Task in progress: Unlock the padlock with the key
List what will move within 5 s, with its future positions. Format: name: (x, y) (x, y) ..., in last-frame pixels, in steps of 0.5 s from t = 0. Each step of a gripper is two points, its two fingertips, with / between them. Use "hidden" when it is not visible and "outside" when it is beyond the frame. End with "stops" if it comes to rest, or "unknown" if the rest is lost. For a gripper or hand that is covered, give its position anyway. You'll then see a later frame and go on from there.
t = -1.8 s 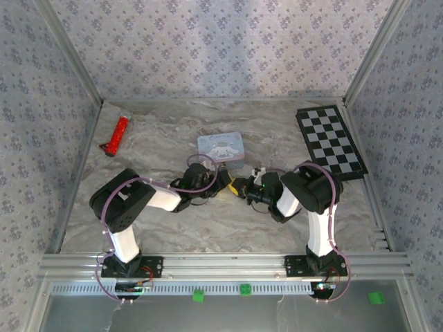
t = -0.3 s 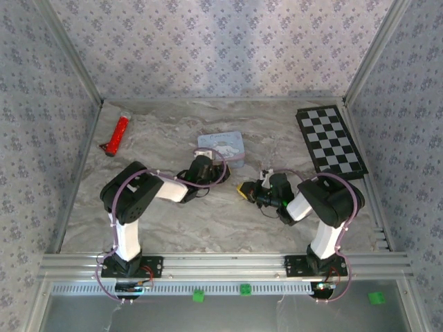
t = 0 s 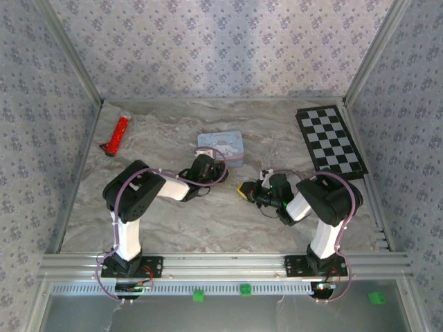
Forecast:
small silver key: (235, 187) (235, 186) (231, 185) (233, 185) (234, 181) stops
robot's left gripper: (222, 170)/(226, 169) (225, 172)/(227, 172) (228, 174)/(230, 173) (229, 174)/(231, 172) (230, 173)/(231, 171) stops
robot's right gripper: (238, 188)/(238, 188) (237, 186)/(237, 186) (233, 186)/(233, 186) (236, 186)/(236, 186) (236, 182)/(236, 182) stops

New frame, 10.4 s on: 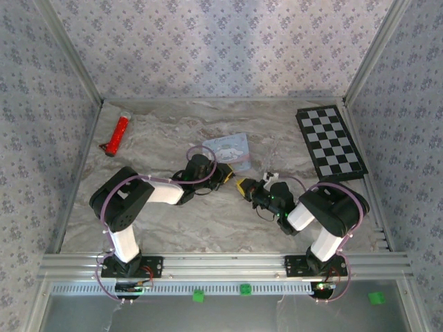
small silver key: (236, 181) (235, 181) (235, 180) (236, 177) (232, 176) (235, 173) stops
robot's right gripper: (238, 182)/(238, 182) (237, 183)/(237, 183) (237, 181)/(237, 181) (239, 177)/(239, 177) (233, 177)/(233, 177) (238, 173)/(238, 173) stops

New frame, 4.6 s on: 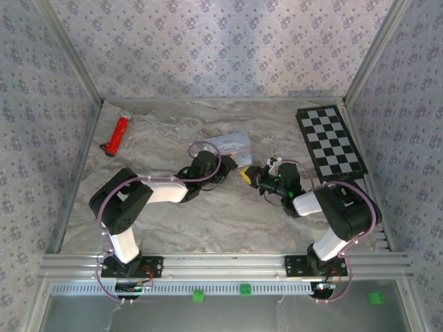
robot's right gripper: (242, 171)/(242, 171) (239, 171)/(239, 172) (234, 174)/(234, 174) (236, 171)/(236, 171) (240, 173)/(240, 173) (242, 173)/(242, 174) (245, 172)/(245, 172) (246, 171)/(246, 171) (246, 172)/(246, 172) (244, 175)/(244, 175) (240, 177)/(240, 177)

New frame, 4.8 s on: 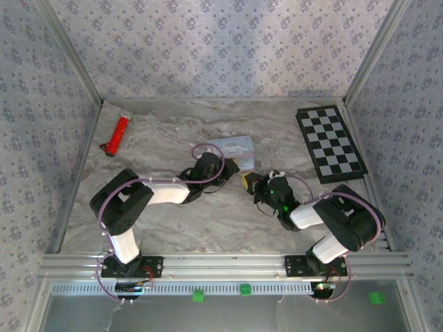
small silver key: (242, 175) (241, 175) (239, 174) (240, 172) (241, 171) (239, 170) (239, 168) (237, 165) (240, 162) stops
robot's left gripper: (236, 167)/(238, 165) (235, 166)/(236, 165) (236, 166)/(237, 164) (234, 166)/(236, 164) (236, 164)/(237, 163) (235, 164)/(236, 162) (234, 163)/(235, 161) (233, 160)/(234, 158) stops
robot's right gripper: (243, 176)/(243, 176) (241, 175)/(241, 175) (242, 174)/(242, 174) (240, 174)/(240, 174) (242, 172)/(242, 172) (242, 170)/(242, 170) (240, 170)/(240, 170) (239, 167)/(239, 167) (241, 163)/(241, 163) stops

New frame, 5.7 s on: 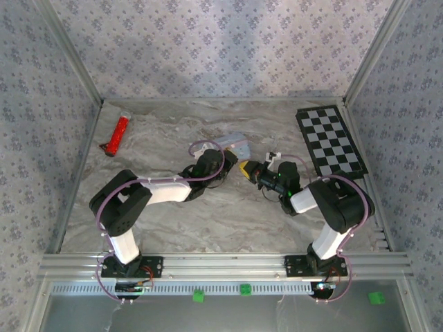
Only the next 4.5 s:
light blue tin box: (227, 151) (230, 151) (232, 151) (233, 150) (233, 150) (234, 150) (234, 148) (235, 148) (236, 150) (236, 153)
robot's left gripper: (235, 158)/(236, 157) (237, 160)/(238, 158) (239, 159)/(240, 158) (239, 159)/(240, 158) (239, 160)/(241, 158) (240, 159)/(241, 158) (242, 158)/(244, 156) (241, 158)/(243, 156) (243, 161)/(244, 159) (247, 173)/(249, 171)
robot's right gripper: (240, 165)/(240, 165) (243, 166)/(243, 166) (244, 166)/(244, 166) (243, 166)/(243, 166) (243, 167)/(243, 167) (244, 165)/(244, 165) (246, 163)/(246, 163) (242, 164)/(242, 164) (245, 166)/(245, 166) (252, 161)/(252, 162)

